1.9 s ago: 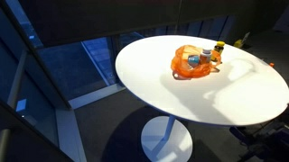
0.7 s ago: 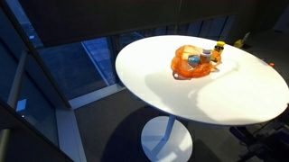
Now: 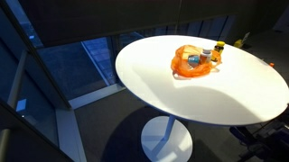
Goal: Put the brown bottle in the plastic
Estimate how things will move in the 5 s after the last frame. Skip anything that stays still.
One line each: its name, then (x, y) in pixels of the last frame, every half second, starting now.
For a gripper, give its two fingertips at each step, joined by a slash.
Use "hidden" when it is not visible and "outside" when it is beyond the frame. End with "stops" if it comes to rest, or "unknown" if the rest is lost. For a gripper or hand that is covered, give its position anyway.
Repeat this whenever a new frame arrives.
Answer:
gripper: outside outside outside (260, 5)/(247, 8) (253, 11)/(240, 14) (252, 11)/(240, 15) (242, 25)/(230, 29) (233, 35)/(223, 39) (231, 38)/(220, 42) (229, 42)/(218, 45) (226, 45)/(218, 47)

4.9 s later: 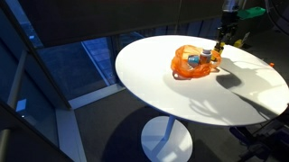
brown bottle with yellow cap: (218, 51) (217, 48) (215, 43) (211, 36) (208, 31) (207, 35) (206, 44) (206, 53) (207, 60) (205, 59) (201, 58)
gripper: (226, 45)/(218, 47) (223, 44)/(218, 46) (220, 37)/(214, 39) (217, 28)/(212, 29) (215, 23)/(210, 24) (215, 26)/(210, 28) (213, 35)/(209, 37) (213, 45)/(209, 47) (213, 52)/(209, 55) (212, 54)/(208, 56) (206, 49)/(202, 52)

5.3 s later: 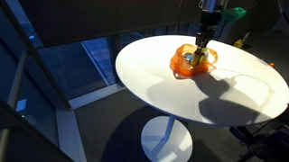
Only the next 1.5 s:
gripper: (203, 50)/(199, 53) (202, 50)/(198, 53) (211, 47)/(202, 52) (223, 36)/(213, 41)

